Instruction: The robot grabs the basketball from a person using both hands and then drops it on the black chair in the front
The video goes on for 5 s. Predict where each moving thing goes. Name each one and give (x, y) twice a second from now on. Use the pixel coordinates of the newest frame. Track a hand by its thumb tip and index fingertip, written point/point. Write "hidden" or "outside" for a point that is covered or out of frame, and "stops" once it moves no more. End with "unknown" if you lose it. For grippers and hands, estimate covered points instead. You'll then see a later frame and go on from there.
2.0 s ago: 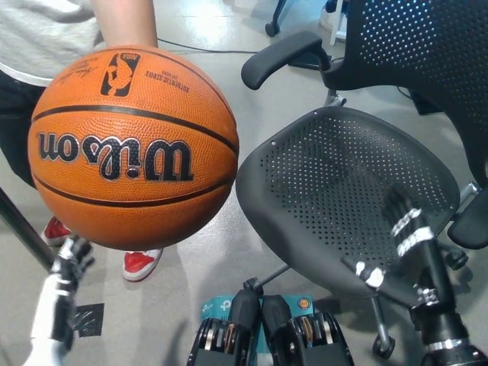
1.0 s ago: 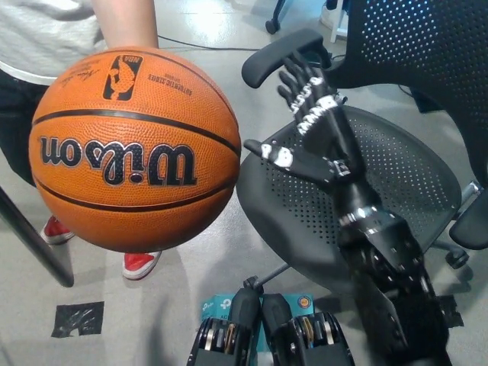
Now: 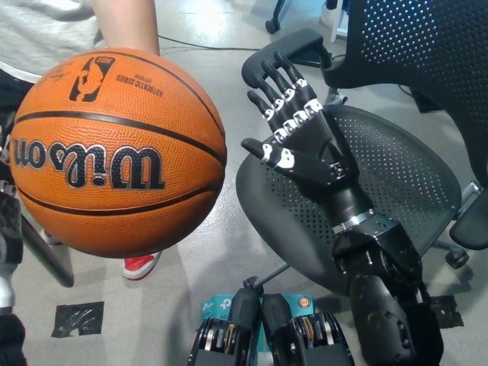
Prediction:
orange basketball: (118, 153) (118, 154) (119, 154) (121, 157) (123, 158) (120, 156) (125, 145) (143, 123) (181, 65) (283, 32) (371, 55)
left robot hand: (6, 130)/(14, 114) (5, 131)/(13, 116) (5, 131)/(14, 116) (6, 129)/(17, 114) (4, 126)/(18, 112) (6, 120)/(18, 108) (23, 104)/(28, 98) (47, 101)/(45, 85) (77, 41)/(74, 22) (194, 5)/(182, 1) (307, 6)/(299, 9)
right robot hand: (242, 143)/(249, 93) (240, 156)/(243, 116) (231, 157)/(226, 113) (237, 160)/(218, 107) (228, 161)/(218, 110) (213, 157)/(212, 108) (206, 143)/(215, 96) (219, 118)/(233, 69) (262, 48)/(284, 14) (362, 5)/(383, 0) (444, 16)/(454, 0)
human hand: outside outside outside outside outside outside outside outside (126, 137)/(126, 181) (67, 122)/(72, 144) (59, 107)/(74, 127)

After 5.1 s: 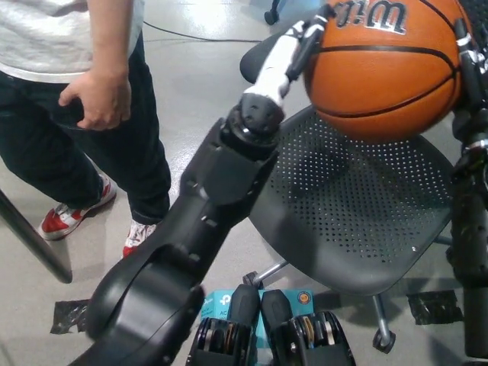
orange basketball: (387, 62) (398, 70) (392, 82) (376, 117) (385, 142) (384, 136) (376, 130) (386, 137) (394, 144) (387, 136) (377, 133)
left robot hand: (328, 8)/(322, 11) (346, 16)/(335, 19) (324, 19)/(312, 20) (252, 0)/(239, 0) (243, 20)/(230, 18) (221, 118)/(215, 110) (145, 238)/(149, 211) (129, 250)/(124, 240) (129, 254)/(123, 245) (128, 255)/(123, 246) (128, 260)/(124, 251)
right robot hand: (459, 21)/(467, 0) (471, 31)/(481, 14) (470, 34)/(483, 23) outside outside (433, 177)/(442, 131) (348, 236)/(383, 198) (323, 271)/(359, 228) (321, 277)/(356, 231) (321, 282)/(357, 236) (323, 291)/(360, 245)
human hand: (61, 104)/(79, 125) (68, 102)/(85, 122) (71, 104)/(87, 122) (72, 105)/(88, 124) (73, 107)/(88, 124) (77, 110)/(91, 126) (84, 112)/(98, 126) (87, 107)/(101, 121) (72, 103)/(85, 120) (59, 104)/(72, 123) (63, 103)/(76, 122)

